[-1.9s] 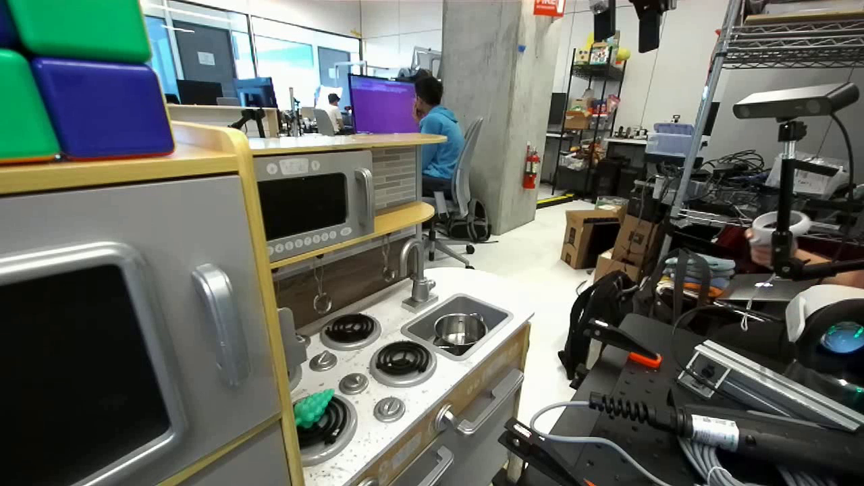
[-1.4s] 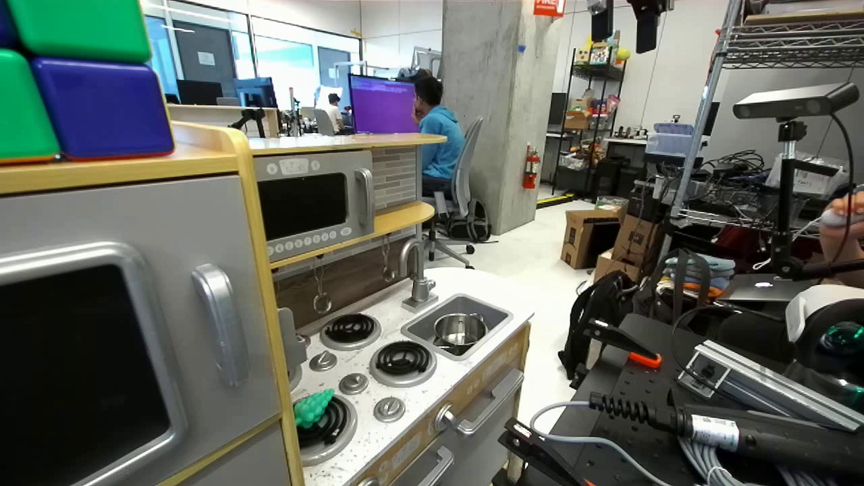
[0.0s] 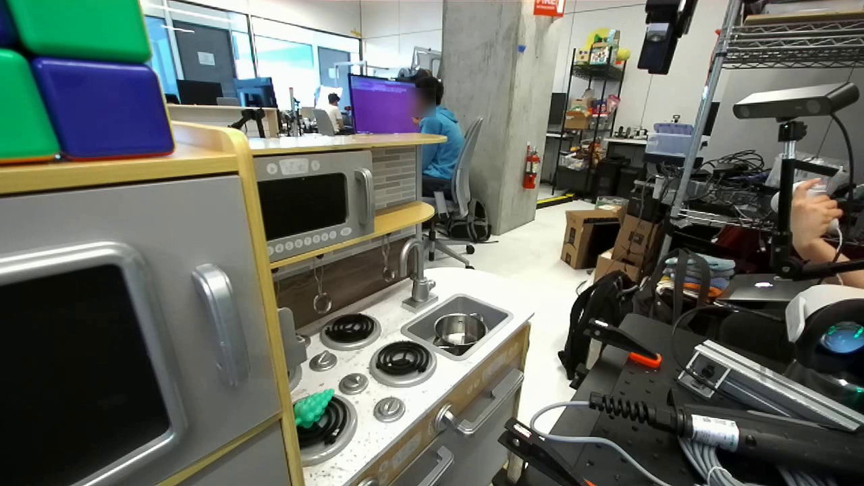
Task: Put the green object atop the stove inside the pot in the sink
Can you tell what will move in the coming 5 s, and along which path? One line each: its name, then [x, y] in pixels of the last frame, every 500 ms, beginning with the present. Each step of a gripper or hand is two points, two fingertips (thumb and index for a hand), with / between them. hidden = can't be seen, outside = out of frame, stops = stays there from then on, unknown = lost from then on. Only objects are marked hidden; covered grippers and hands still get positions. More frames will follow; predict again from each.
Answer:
human hand: [818, 189]/[813, 181] [832, 196]/[837, 188] [823, 184]/[803, 193] [828, 180]/[828, 182] [832, 177]/[853, 170] [830, 181]/[831, 180] [807, 227]/[775, 236] [749, 290]/[724, 298] [735, 311]/[706, 319] [812, 218]/[779, 229] [805, 228]/[778, 248]
gripper: [658, 74]/[650, 70] [649, 63]/[644, 68] [645, 56]/[636, 66] [652, 73]/[670, 80] [637, 85]/[686, 90] [621, 85]/[691, 87] [576, 82]/[633, 96] [487, 154]/[523, 179] [441, 221]/[458, 243] [423, 240]/[435, 263] [387, 259]/[402, 294]

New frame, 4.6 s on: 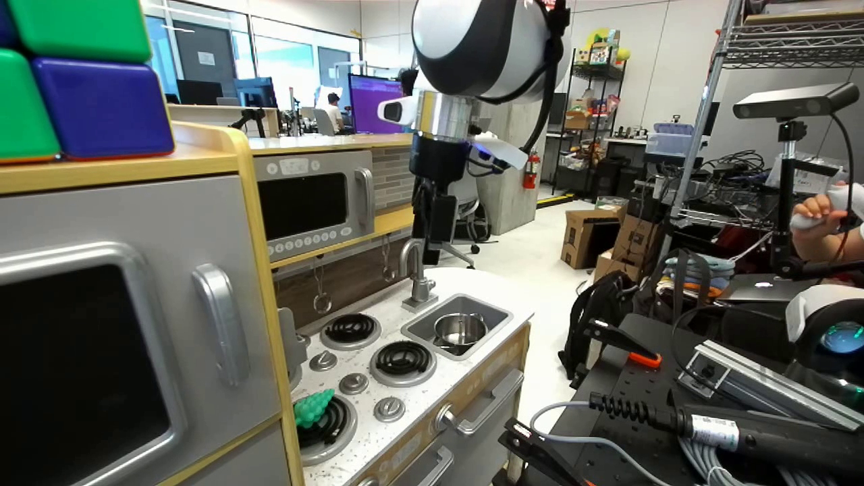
green toy grape bunch: [313, 408] [313, 408] [313, 408] [313, 408] [313, 408] [313, 408] [313, 408] [313, 408] [313, 408] [315, 400] [318, 391]
human hand: [830, 198]/[797, 209] [799, 235]/[774, 257] [790, 225]/[772, 240] [782, 216]/[770, 227] [767, 229]/[761, 246] [752, 245]/[732, 271] [757, 280]/[728, 301] [746, 291]/[713, 309] [726, 312]/[699, 329] [734, 297]/[707, 314] [745, 276]/[719, 293]
gripper: [419, 239]/[430, 263] [378, 279]/[396, 315] [354, 315]/[371, 350] [348, 321]/[362, 352] [415, 305]/[448, 321] [419, 308]/[457, 320] [387, 326]/[423, 348] [355, 353]/[393, 377] [321, 356]/[357, 382] [304, 375]/[339, 402] [304, 394]/[326, 410]

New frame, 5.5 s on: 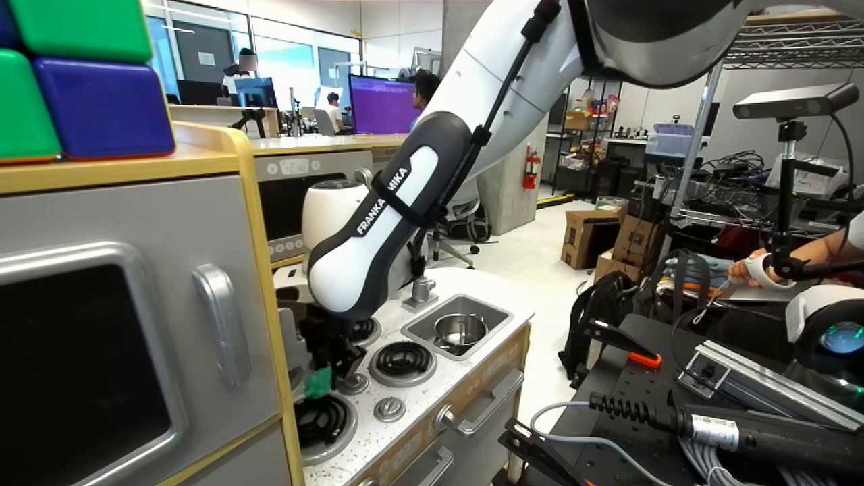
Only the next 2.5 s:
green toy grape bunch: [320, 382] [369, 366] [418, 350] [457, 337] stops
human hand: [756, 257]/[730, 273] [750, 274]/[725, 290] [744, 292]/[719, 306] [752, 293]/[728, 306] [811, 225]/[795, 234] [856, 149]/[840, 162]
gripper: [322, 375]/[336, 386] [413, 309]/[423, 319] [464, 300]/[471, 308] [471, 315]/[476, 322] [467, 313]/[478, 325] [457, 292]/[471, 310]

